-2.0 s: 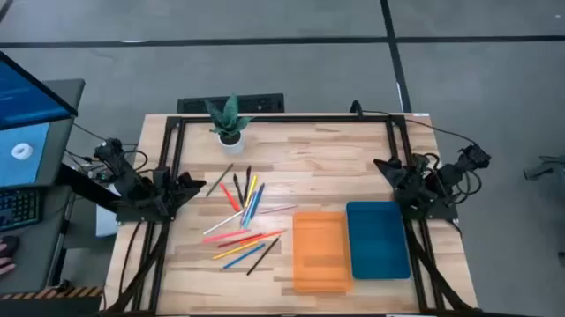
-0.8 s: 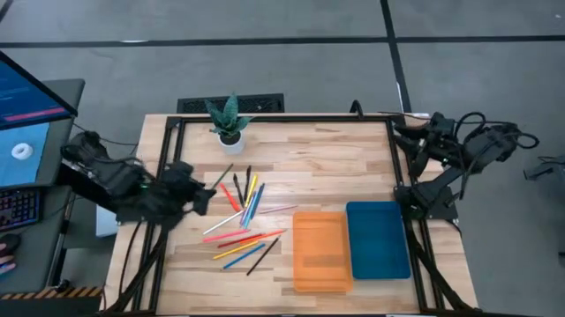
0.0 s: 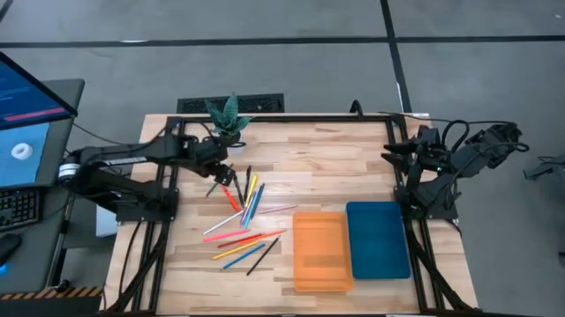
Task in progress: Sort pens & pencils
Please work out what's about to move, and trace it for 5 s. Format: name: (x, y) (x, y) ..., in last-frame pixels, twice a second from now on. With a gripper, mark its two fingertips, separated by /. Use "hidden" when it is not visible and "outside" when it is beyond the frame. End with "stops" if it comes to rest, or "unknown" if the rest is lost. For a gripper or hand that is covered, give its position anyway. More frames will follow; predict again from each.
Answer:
green pencil: (219, 180) (219, 180) (219, 180) (220, 180) (224, 179) (256, 153) (278, 145) (284, 144) (287, 144) (280, 162) (252, 244)
robot's left gripper: (218, 171)/(228, 176) (214, 177)/(222, 182) (220, 175)/(228, 182) (220, 181)/(224, 184) (225, 179)/(225, 179) (260, 151)/(260, 151) (279, 139)/(279, 139) (286, 139)/(286, 139) (286, 139)/(286, 139) (286, 139)/(286, 139) (273, 158)/(273, 158)
robot's right gripper: (380, 155)/(383, 147) (380, 157)/(383, 148) (380, 157)/(383, 148) (380, 159)/(383, 150) (380, 159)/(383, 150) (362, 163)/(365, 153) (311, 167)/(316, 150) (286, 166)/(289, 148) (286, 156)/(286, 154) (285, 155)/(285, 154) (299, 161)/(300, 159)

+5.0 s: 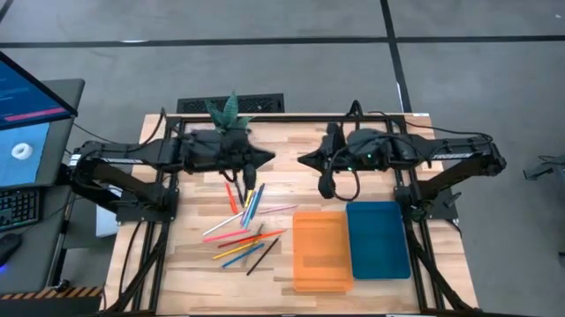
green pencil: (252, 244) (235, 281) (221, 288) stops
white pencil: (223, 222) (223, 222) (223, 222) (225, 221) (234, 213) (255, 187) (269, 170) (281, 171) (298, 161) (354, 166) (376, 214)
robot's left gripper: (273, 158)/(273, 158) (236, 207)/(241, 215) (225, 215)/(231, 222) (226, 221)/(226, 222) (237, 210)/(237, 210) (262, 174)/(262, 174) (272, 164)/(272, 165) (282, 166)/(282, 167) (279, 164)/(282, 169) (266, 168)/(273, 175) (261, 180)/(267, 186)
robot's right gripper: (299, 161)/(300, 159) (327, 173)/(329, 163) (325, 183)/(328, 171) (326, 183)/(328, 172) (325, 183)/(328, 172) (304, 186)/(306, 173) (275, 189)/(278, 172) (274, 182)/(275, 174) (290, 162)/(291, 161) (365, 166)/(366, 165) (378, 227)/(379, 227)

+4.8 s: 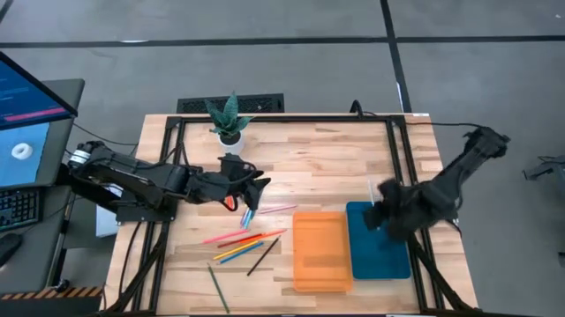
white pencil: (373, 204) (380, 230) (370, 235) stops
red-orange pen: (230, 195) (230, 195) (230, 195) (230, 195) (230, 195) (244, 185) (258, 174) (270, 170) (280, 176) (288, 168) (297, 160)
robot's left gripper: (265, 173)/(271, 180) (256, 186)/(262, 192) (247, 190)/(255, 196) (222, 191)/(233, 193) (225, 197)/(235, 199) (229, 199)/(231, 200) (255, 179)/(256, 179) (278, 175)/(278, 176) (282, 180)/(282, 181) (282, 177)/(283, 178) (279, 182)/(281, 186)
robot's right gripper: (369, 210)/(371, 209) (380, 237)/(383, 237) (371, 238)/(376, 236) (365, 226)/(376, 221) (367, 222)/(377, 217) (365, 221)/(376, 216) (332, 206)/(338, 198) (297, 177)/(299, 166) (279, 177)/(281, 165) (273, 174)/(274, 171) (286, 159)/(287, 158)

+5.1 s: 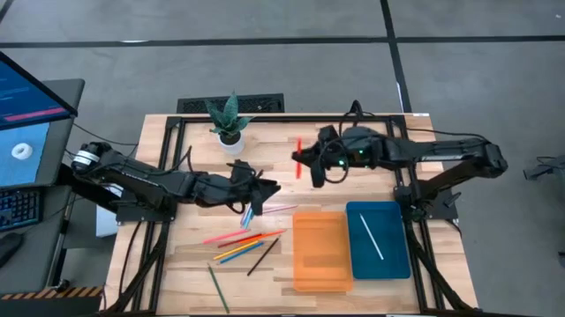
red-orange pen: (298, 158) (325, 200) (329, 232) hidden hidden (314, 247) stops
pink pencil: (226, 236) (226, 236) (226, 236) (226, 236) (226, 236) (226, 236) (226, 236) (226, 236) (229, 234) (242, 217) (250, 208)
robot's left gripper: (277, 184)/(281, 188) (256, 193)/(261, 196) (247, 200)/(252, 204) (230, 211)/(235, 216) (225, 214)/(232, 222) (225, 229)/(230, 240) (228, 225)/(232, 237) (226, 229)/(228, 235) (234, 234)/(234, 234) (249, 211)/(249, 212) (253, 204)/(253, 204)
robot's right gripper: (292, 157)/(293, 155) (321, 189)/(322, 187) (327, 240)/(329, 239) (313, 242)/(316, 240) (312, 243)/(319, 237) (309, 228)/(318, 221) (309, 229)/(318, 221) (311, 228)/(319, 221) (307, 230)/(314, 223) (282, 222)/(288, 214) (268, 202)/(273, 191)

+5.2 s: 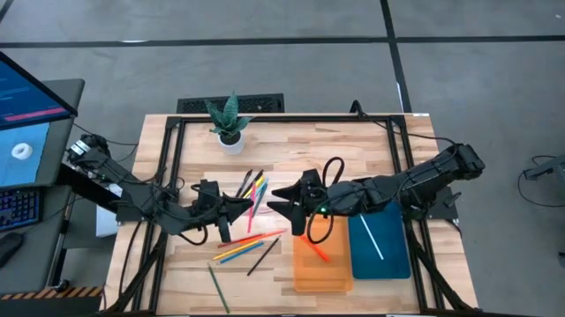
pink pencil: (252, 207) (260, 205) (264, 205) (269, 204) (301, 188) (354, 217) (372, 244) (365, 249) (360, 252) stops
robot's left gripper: (254, 202)/(254, 202) (262, 202)/(262, 203) (270, 201)/(271, 201) (271, 200)/(271, 200) (268, 206)/(271, 213) (260, 213)/(264, 219) (243, 217)/(247, 223) (234, 219)/(241, 230) (231, 224)/(236, 235) (242, 243)/(249, 251) (248, 244)/(257, 248)
robot's right gripper: (267, 203)/(272, 192) (265, 197)/(270, 185) (264, 195)/(267, 185) (265, 190)/(265, 189) (284, 172)/(285, 171) (358, 202)/(359, 201) (374, 233)/(376, 232) (366, 227)/(375, 224) (355, 221)/(365, 217) (335, 186)/(342, 177) (312, 153)/(315, 142)

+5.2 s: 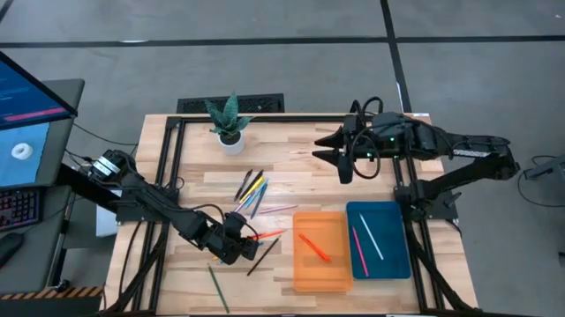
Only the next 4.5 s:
dark red pencil: (240, 240) (240, 240) (240, 240) (240, 240) (241, 238) (249, 219) (260, 198) (270, 183) (280, 185) (284, 185)
robot's left gripper: (249, 242)/(257, 247) (237, 238)/(244, 246) (233, 229)/(237, 239) (228, 234)/(232, 245) (228, 239)/(229, 242) (234, 235)/(234, 235) (259, 198)/(259, 198) (273, 196)/(273, 196) (282, 197)/(282, 197) (287, 197)/(287, 198)
robot's right gripper: (312, 154)/(315, 143) (318, 172)/(320, 161) (333, 199)/(337, 188) (351, 201)/(356, 192) (351, 202)/(356, 192) (357, 201)/(363, 191) (348, 197)/(353, 187) (302, 185)/(305, 173) (280, 191)/(283, 177) (280, 183)/(281, 179)

